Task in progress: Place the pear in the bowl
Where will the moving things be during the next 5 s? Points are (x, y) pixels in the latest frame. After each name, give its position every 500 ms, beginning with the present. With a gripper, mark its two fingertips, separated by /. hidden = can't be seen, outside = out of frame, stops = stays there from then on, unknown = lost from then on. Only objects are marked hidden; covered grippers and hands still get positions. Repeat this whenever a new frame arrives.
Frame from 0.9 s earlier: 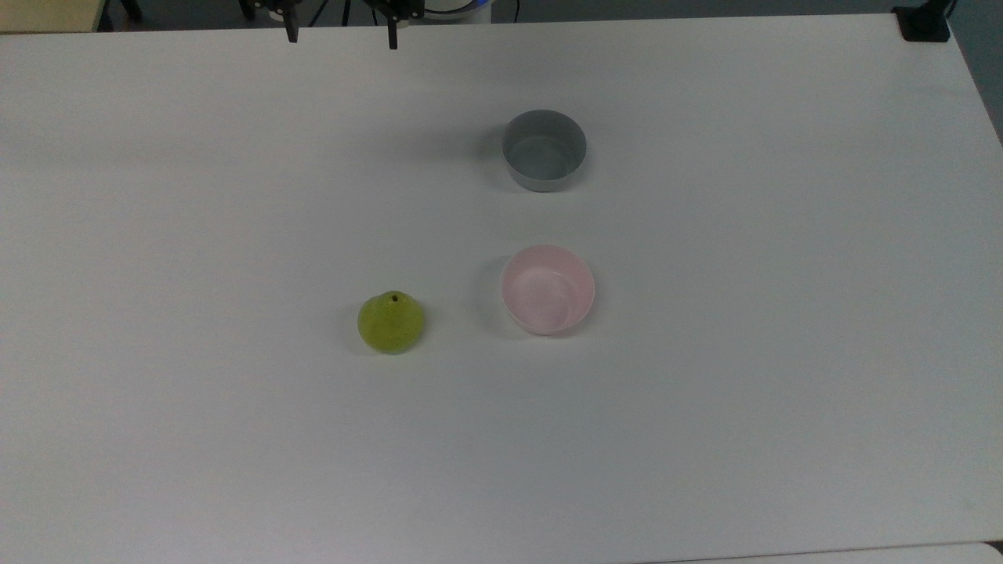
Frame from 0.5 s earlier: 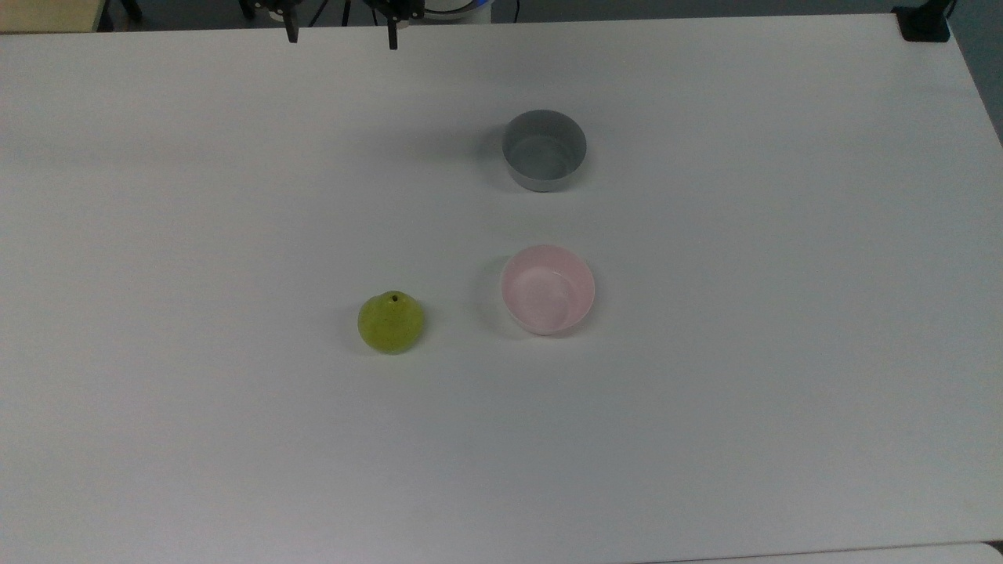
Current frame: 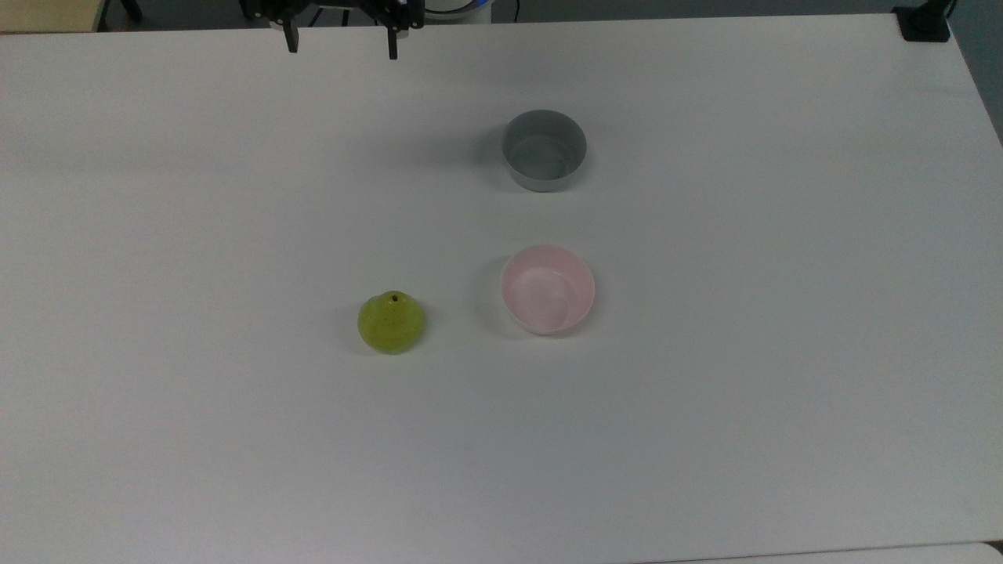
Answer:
green pear: (392, 321) (392, 321) (392, 321) (392, 321) (392, 321) (392, 321) (393, 321) (393, 322) (391, 321) (396, 293) (476, 277)
gripper: (300, 46)/(389, 53) (300, 95)/(389, 100) (315, 177)/(398, 180) (335, 240)/(414, 240) (343, 287)/(418, 286) (357, 312)/(430, 309) (360, 319)/(429, 315) (363, 322)/(423, 319) (362, 322)/(422, 319) (355, 293)/(419, 290) (439, 277)/(502, 272)

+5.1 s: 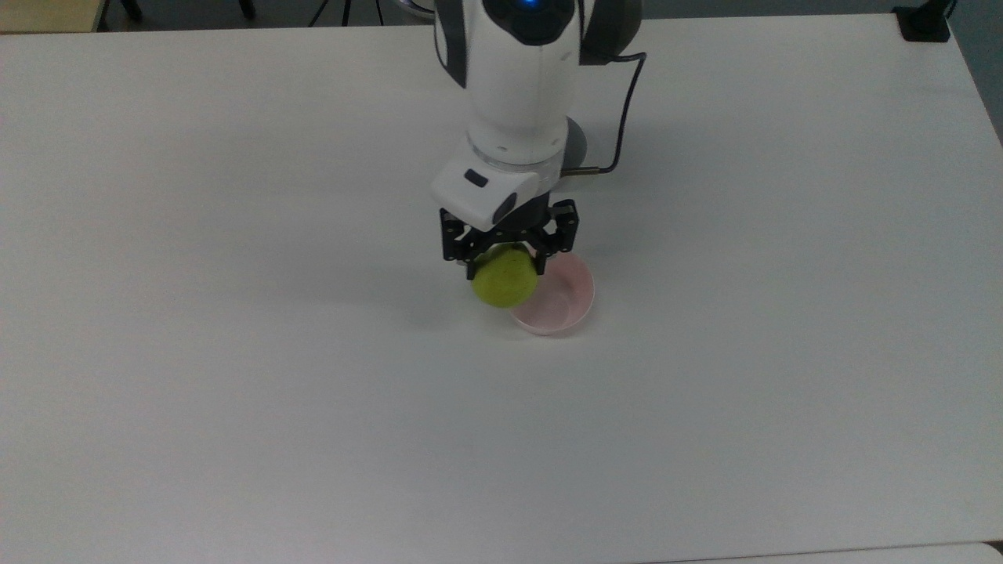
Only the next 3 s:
green pear: (505, 274) (539, 273) stops
gripper: (470, 274)/(533, 269) (511, 272)/(571, 266) (514, 277)/(572, 270) (510, 278)/(580, 271) (490, 267)/(563, 264) (402, 147)/(486, 153) (325, 46)/(415, 53)

